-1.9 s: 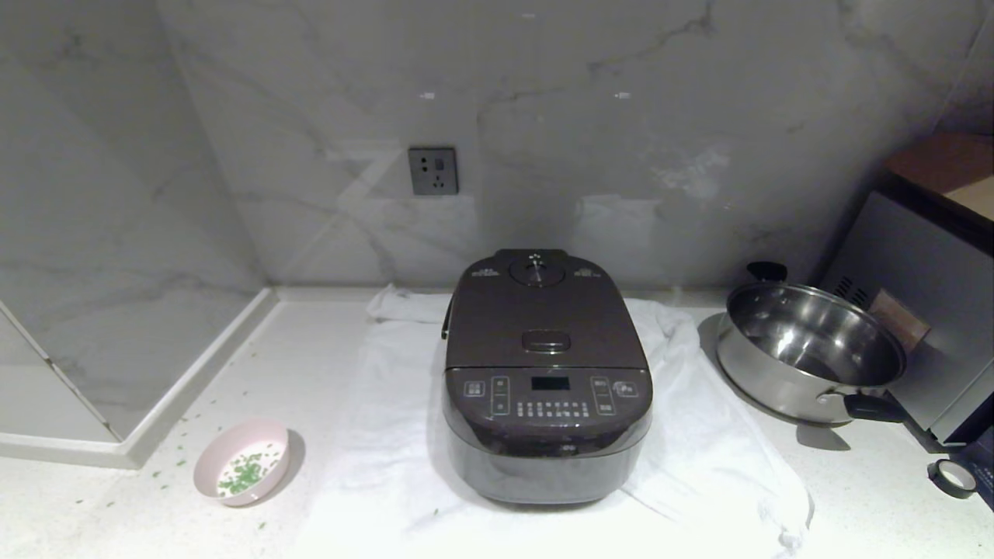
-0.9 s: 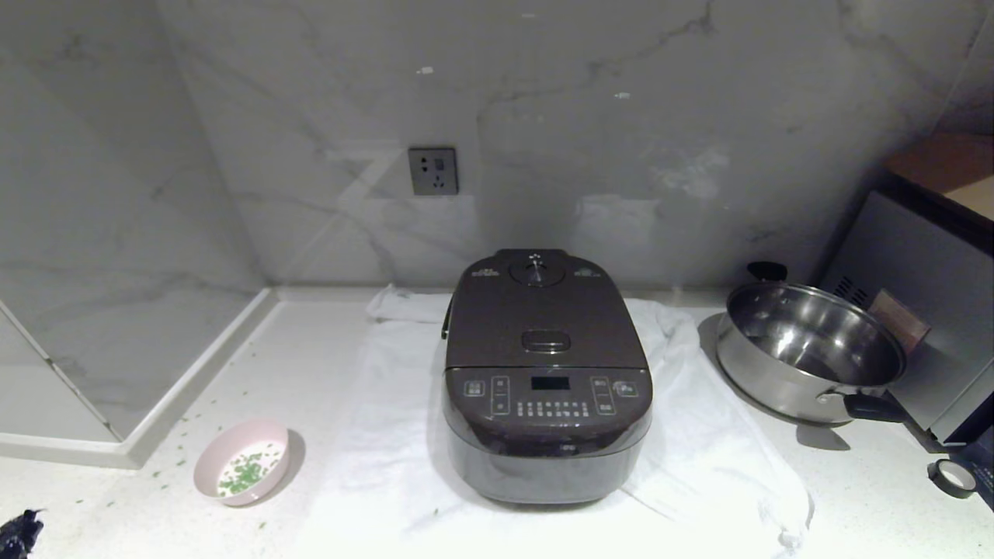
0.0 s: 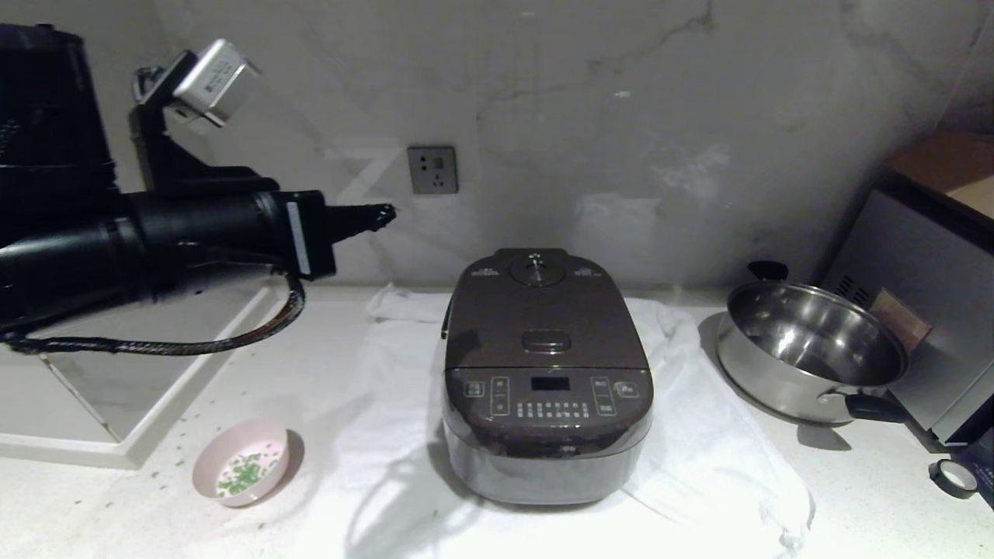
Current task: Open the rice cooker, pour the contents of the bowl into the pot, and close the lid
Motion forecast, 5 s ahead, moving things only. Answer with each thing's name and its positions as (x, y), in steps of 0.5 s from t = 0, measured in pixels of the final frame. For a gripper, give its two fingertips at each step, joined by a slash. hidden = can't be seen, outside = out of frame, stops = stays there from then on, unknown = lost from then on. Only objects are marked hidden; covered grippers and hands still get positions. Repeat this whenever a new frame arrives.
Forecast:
robot's left gripper: (387, 218)/(390, 218) (519, 264)/(521, 264) (550, 315)/(553, 316) (556, 318)/(558, 319) (554, 329)/(556, 329) (551, 332)/(554, 333) (550, 343)/(553, 344) (554, 348)/(556, 348) (560, 351)/(563, 352) (559, 362)/(561, 363) (559, 352)/(561, 353)

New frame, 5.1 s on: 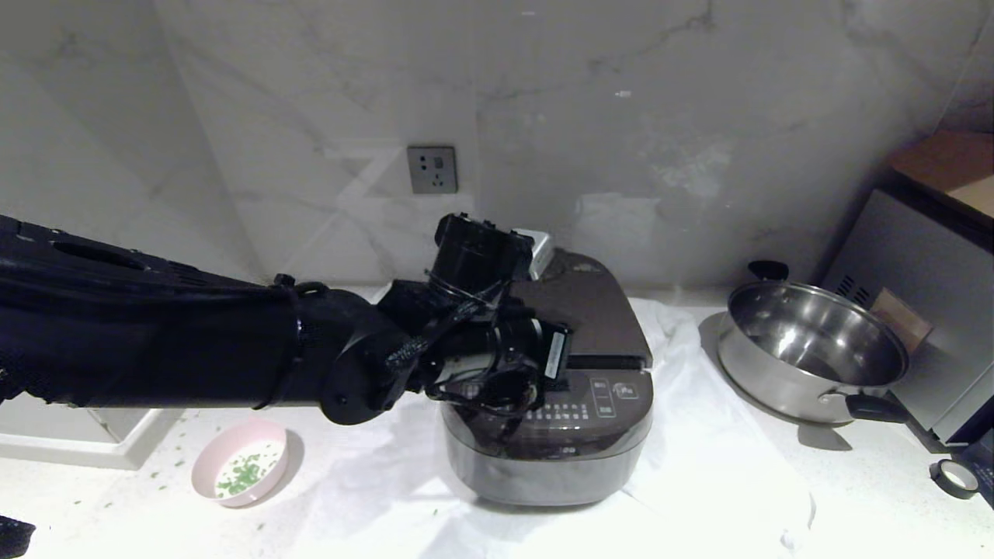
rice cooker lid: (544, 306) (545, 291) (547, 262) (548, 224) (547, 208) stops
robot's left gripper: (555, 340)/(557, 341) (523, 296)/(525, 296) (487, 250)/(489, 250) (451, 165)/(454, 164) (411, 116)/(413, 115) (323, 180)/(325, 179) (274, 252)/(277, 251) (248, 318)/(251, 317) (230, 355)/(232, 355) (214, 354)/(216, 354) (96, 381)/(98, 381)

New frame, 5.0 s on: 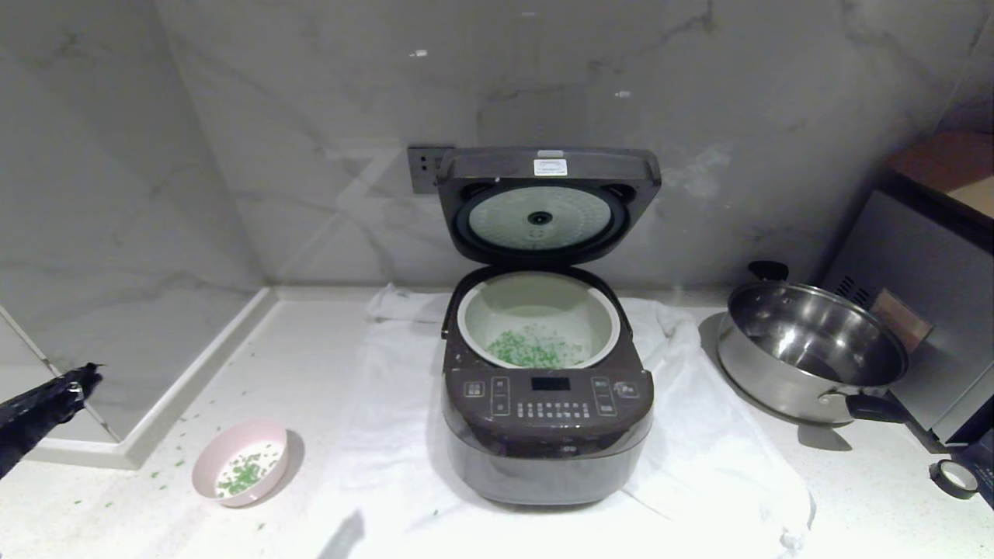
rice cooker lid: (547, 205) (547, 205) (547, 205) (547, 205) (547, 204) (547, 203) (547, 203) (547, 203) (541, 195) (535, 183) (568, 180)
pink bowl with chopped greens: (241, 463) (241, 463) (241, 463) (241, 463) (241, 463) (241, 463) (241, 463) (241, 463) (251, 444) (272, 408) (305, 394)
robot's left gripper: (96, 381)/(98, 381) outside outside outside outside stops

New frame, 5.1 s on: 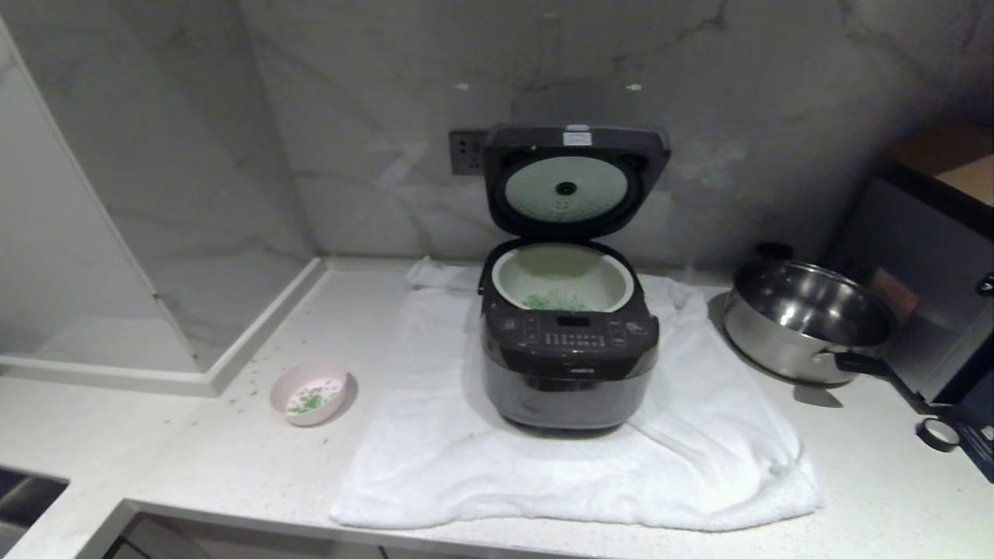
rice cooker lid: (573, 180) (791, 200) hidden hidden hidden hidden hidden hidden hidden hidden hidden
pink bowl with chopped greens: (309, 393) (465, 368) (602, 367) (687, 378) (693, 385) (700, 397) (714, 416) stops
robot's right gripper: outside outside outside outside outside outside outside outside outside outside (788, 364)/(789, 365)

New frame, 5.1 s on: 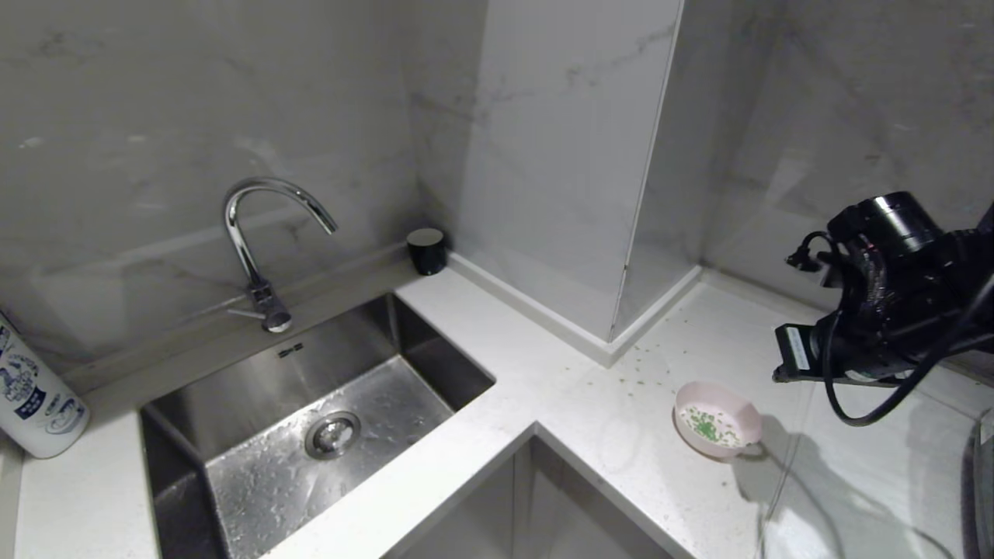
pink bowl with chopped greens: (716, 419) (716, 419) (716, 419) (716, 419) (717, 419) (705, 417) (688, 416) (667, 411) (642, 404) (624, 398) (605, 396)
robot's right gripper: (776, 374)/(777, 374) (745, 412)/(746, 412) (731, 410)/(733, 410) (725, 425)/(726, 425) (699, 411)/(700, 411) (673, 408)/(674, 408) (651, 417)/(652, 417) (629, 407)/(631, 407) (608, 391)/(609, 391) (592, 393)/(593, 393) (571, 381)/(572, 381)

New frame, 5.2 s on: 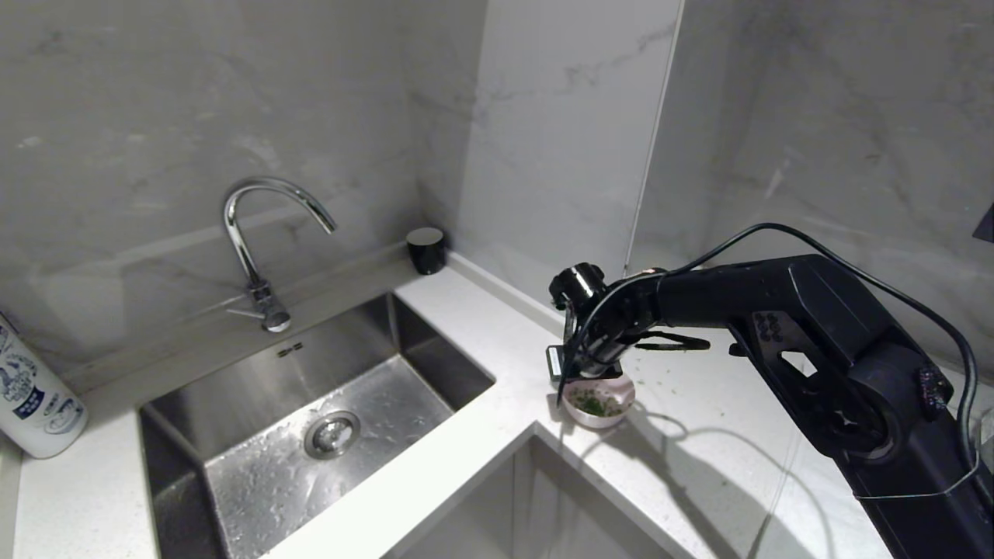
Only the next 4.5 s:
robot's right gripper: (563, 378)/(564, 378) (571, 376)/(572, 376) (615, 340)/(616, 341) (792, 303)/(794, 303) outside outside outside outside outside outside

